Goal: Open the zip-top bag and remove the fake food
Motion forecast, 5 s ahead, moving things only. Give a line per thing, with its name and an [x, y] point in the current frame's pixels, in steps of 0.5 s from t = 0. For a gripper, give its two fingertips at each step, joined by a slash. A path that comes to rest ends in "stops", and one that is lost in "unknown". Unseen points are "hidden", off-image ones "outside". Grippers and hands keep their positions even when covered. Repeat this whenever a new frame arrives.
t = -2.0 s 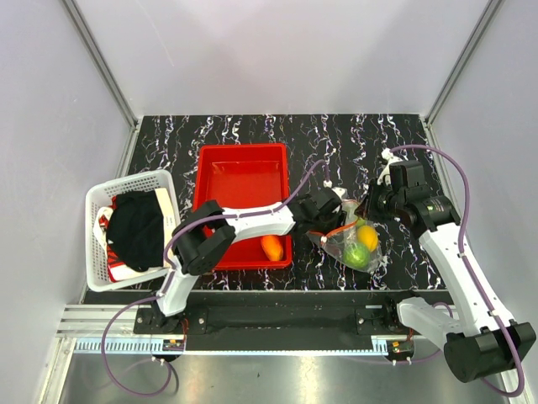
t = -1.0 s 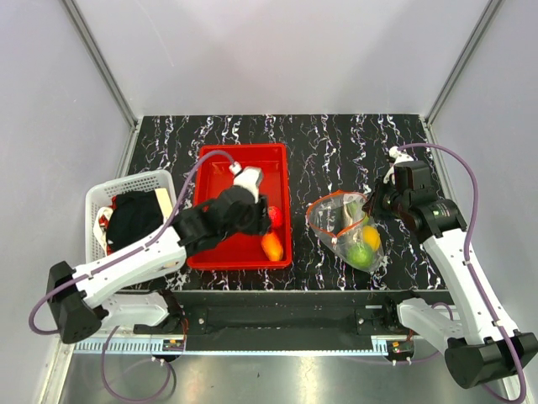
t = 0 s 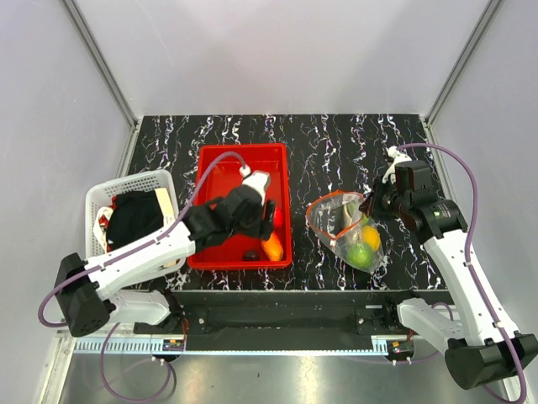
clear zip-top bag with orange zipper: [346, 230] [349, 231] [354, 234] [359, 237] [363, 239] [354, 231] [352, 230] [349, 232] [345, 242] [351, 234] [356, 229]
grey fake fish: [348, 216] [348, 218] [352, 221] [356, 223] [359, 226] hidden hidden hidden [363, 210] [358, 171] [286, 158]
yellow fake lemon: [370, 237] [371, 238] [374, 241] [377, 244] [379, 246] [369, 238] [359, 239] [356, 244] [339, 258] [355, 246] [357, 244]
bumpy green fake fruit: [360, 255] [361, 256] [363, 257] [365, 259] [367, 260] [358, 254] [358, 255] [353, 261] [348, 272] [359, 267] [360, 264]
green fake apple: [359, 215] [361, 216] [367, 219] [372, 221] [377, 223] hidden hidden hidden [321, 245] [342, 226] [350, 222]
robot's left gripper: [255, 222]/[273, 228] [327, 216]/[334, 217] [342, 220]/[353, 221] [343, 222]/[364, 221] [353, 228]/[372, 228] [356, 219]/[357, 219] [354, 219]/[356, 220] [347, 229]/[350, 231] [355, 218]/[358, 220] [361, 162]/[364, 163] [291, 148]/[294, 148]
robot's right gripper: [361, 208]/[361, 208] [358, 206]/[358, 206] [358, 204]/[358, 204] [358, 204]/[358, 204] [357, 209]/[357, 209] [363, 209]/[363, 209] [372, 207]/[372, 207] [372, 197]/[372, 197] [371, 205]/[371, 205] [375, 206]/[375, 206] [385, 203]/[385, 203]

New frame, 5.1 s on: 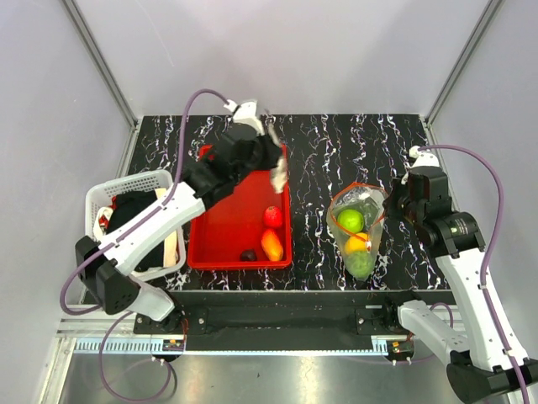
clear zip-top bag with orange zipper: [356, 229] [356, 229] [354, 229] [349, 230] [349, 234] [353, 240] [356, 240] [358, 237] [350, 229] [354, 227] [330, 231]
grey fake fish: [277, 157] [253, 205] [247, 217] stops
yellow fake lemon: [357, 244] [357, 244] [357, 244] [357, 244] [357, 244] [367, 243] [362, 245] [363, 238] hidden hidden [362, 200]
bumpy green fake fruit: [360, 264] [360, 264] [359, 264] [357, 265] [358, 265] [364, 267] [363, 267] [363, 259] [350, 251] [347, 246] [309, 246]
green fake apple: [351, 221] [351, 221] [349, 221] [348, 222] [346, 223] hidden hidden hidden hidden hidden [299, 221]
robot's left gripper: [278, 151]/[281, 151] [248, 199]/[251, 199] [236, 205]/[261, 205] [336, 192]/[342, 193] [355, 227]/[358, 228] [351, 246]/[362, 249] [349, 241]/[371, 246] [359, 237]/[373, 239] [341, 225]/[358, 231] [332, 222]/[350, 231] [343, 199]/[362, 209]
robot's right gripper: [385, 203]/[385, 203] [384, 203]/[384, 203] [381, 203]/[381, 203] [371, 204]/[371, 204] [369, 205]/[369, 205] [375, 209]/[375, 209] [375, 213]/[375, 213] [373, 214]/[373, 214] [379, 212]/[379, 212] [386, 203]/[386, 203] [376, 202]/[376, 202]

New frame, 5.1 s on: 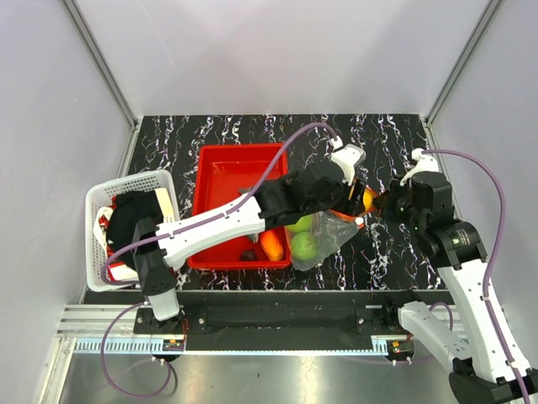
clear zip-top bag with orange zipper: [327, 231] [338, 219] [380, 219] [368, 217] [355, 219] [352, 221] [351, 222] [351, 224] [353, 228] [350, 233] [328, 231]
yellow fake lemon: [362, 200] [366, 195] hidden [336, 194] [272, 171] [264, 182] [268, 188] stops
bumpy green fake fruit: [304, 246] [318, 237] [391, 226] [378, 233] [356, 251] [359, 251] [361, 252] [361, 252] [364, 252] [362, 251] [323, 250]
green fake apple: [299, 221] [317, 211] hidden hidden [358, 223] [352, 222] [353, 223] [354, 224] [357, 224] [355, 227] [319, 233]
robot's left gripper: [343, 196]/[362, 206] [347, 193]/[365, 203] [352, 203]/[370, 215] [332, 180]/[351, 192] [255, 172]/[274, 175] [253, 186]/[269, 185] [254, 182]/[276, 179] [354, 186]/[355, 187] [358, 219]/[359, 219] [349, 219]/[353, 219] [332, 230]/[336, 230]
robot's right gripper: [375, 200]/[375, 200] [380, 194]/[380, 194] [380, 185]/[380, 185] [380, 198]/[380, 198] [381, 199]/[381, 199] [381, 198]/[381, 198] [375, 201]/[375, 201] [373, 203]/[373, 203] [377, 202]/[377, 202] [356, 197]/[356, 197] [350, 206]/[350, 206]

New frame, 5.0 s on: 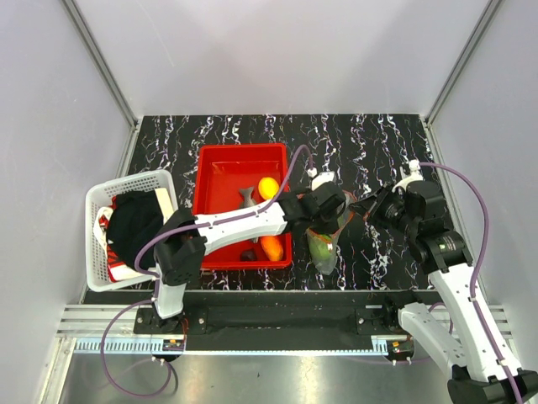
clear zip-top bag with orange zipper: [328, 231] [327, 233] [326, 235] [329, 235] [333, 234] [346, 231] stops
bumpy green fake fruit: [323, 250] [323, 256] [324, 256] [330, 245] [339, 220] [333, 196] [236, 228] [212, 239] [210, 238] [210, 238] hidden
green fake apple: [319, 233] hidden hidden hidden [321, 227] [339, 222] stops
robot's left gripper: [333, 229]/[337, 229] [321, 239]/[331, 240] [312, 248]/[335, 252] [316, 248]/[330, 252] [328, 219]/[342, 225] [319, 193]/[334, 199] [226, 227]/[241, 227] [202, 240]/[220, 236] [241, 208]/[258, 207] [348, 201]/[353, 203] [350, 215]/[354, 216]
robot's right gripper: [350, 206]/[350, 206] [352, 207]/[352, 207] [355, 209]/[355, 209] [356, 210]/[356, 210] [366, 205]/[366, 205] [373, 206]/[373, 206] [377, 206]/[377, 206] [376, 206]/[376, 206] [372, 206]/[372, 206] [368, 206]/[368, 206] [367, 205]/[367, 205]

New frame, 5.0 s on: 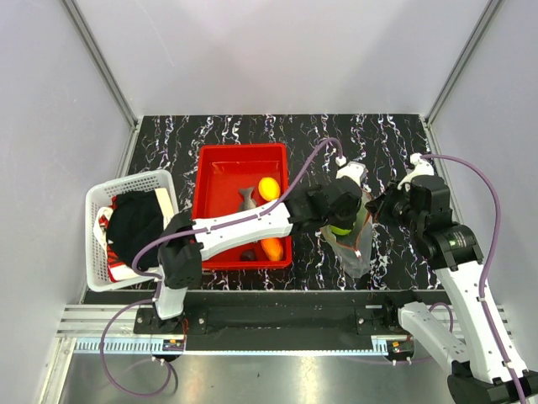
clear zip-top bag with orange zipper: [347, 231] [348, 231] [345, 226] [346, 224] [345, 224] [337, 235] [330, 235] [328, 235] [324, 244] [324, 243] [326, 236]
green fake apple: [340, 222] [340, 222] [340, 221] hidden [348, 211] [330, 228] hidden hidden [322, 246] hidden hidden
robot's left gripper: [351, 216]/[354, 217] [339, 216]/[349, 219] [332, 213]/[352, 219] [336, 209]/[353, 216] [337, 213]/[337, 213] [334, 216]/[340, 218] [316, 221]/[337, 227] [316, 220]/[336, 226] [317, 227]/[341, 233] [311, 231]/[335, 236] [315, 226]/[341, 232]
robot's right gripper: [367, 205]/[367, 205] [369, 206]/[369, 206] [370, 208]/[370, 208] [369, 213]/[369, 213] [369, 213]/[369, 213] [359, 215]/[359, 215] [355, 221]/[355, 221] [350, 221]/[350, 221] [346, 229]/[346, 229] stops

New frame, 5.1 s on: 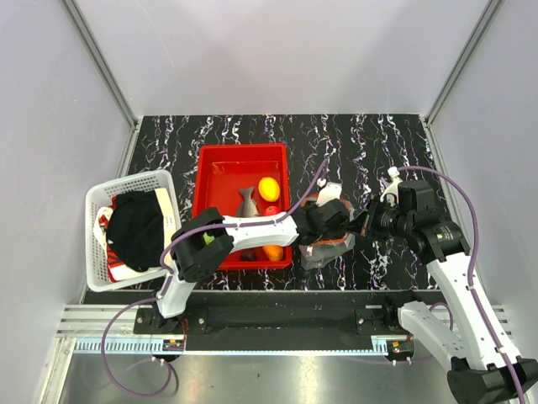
clear zip-top bag with orange zipper: [326, 234] [329, 223] [326, 234] [324, 244] [323, 248] [322, 252] [328, 245] [333, 238] [330, 244] [330, 246] [333, 247]
green fake apple: hidden [335, 214] [332, 224] [325, 242] [317, 259] [316, 269] [321, 265] [326, 259] [324, 264] [327, 267] [330, 267]
robot's left gripper: [315, 225]/[341, 231] [327, 216]/[340, 219] [317, 226]/[324, 228] [320, 233]/[344, 239] [311, 241]/[338, 248] [309, 254]/[333, 261] [327, 240]/[349, 248] [330, 237]/[345, 243] [317, 253]/[338, 264] [318, 257]/[339, 269] [322, 259]/[340, 268]
robot's right gripper: [345, 228]/[345, 228] [346, 225]/[346, 225] [342, 226]/[342, 226] [342, 235]/[342, 235] [342, 234]/[342, 234] [343, 236]/[343, 236] [357, 221]/[357, 221] [362, 215]/[362, 215] stops

